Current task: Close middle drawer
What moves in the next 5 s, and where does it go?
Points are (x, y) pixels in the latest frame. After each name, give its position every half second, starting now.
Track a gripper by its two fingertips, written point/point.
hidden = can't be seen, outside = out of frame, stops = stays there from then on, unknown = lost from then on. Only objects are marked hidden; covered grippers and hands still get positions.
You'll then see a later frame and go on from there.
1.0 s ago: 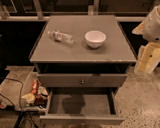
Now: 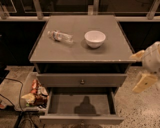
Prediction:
robot gripper with yellow fingers: (130, 58)/(133, 91) (128, 75)/(130, 94) (126, 91)/(127, 96) (124, 93)/(124, 99) (117, 100)/(117, 105) (111, 105)/(111, 108) (110, 104)/(110, 106) (108, 105)/(108, 107) (104, 110)/(104, 113) (101, 117)/(101, 119) (98, 121)/(98, 124)

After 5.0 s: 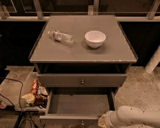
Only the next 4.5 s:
grey middle drawer with metal knob: (82, 104) (82, 104) (82, 104) (82, 101) (82, 98) (82, 95) (82, 93) (82, 90) (82, 87) (82, 87)
robot gripper with yellow fingers: (98, 121)/(98, 124) (98, 122)/(98, 125) (98, 122)/(98, 125) (98, 119)/(100, 125) (98, 115)/(102, 126) (98, 112)/(101, 123) (98, 109)/(98, 111) (98, 105)/(98, 107) (100, 99)/(100, 101) (99, 99)/(99, 101)

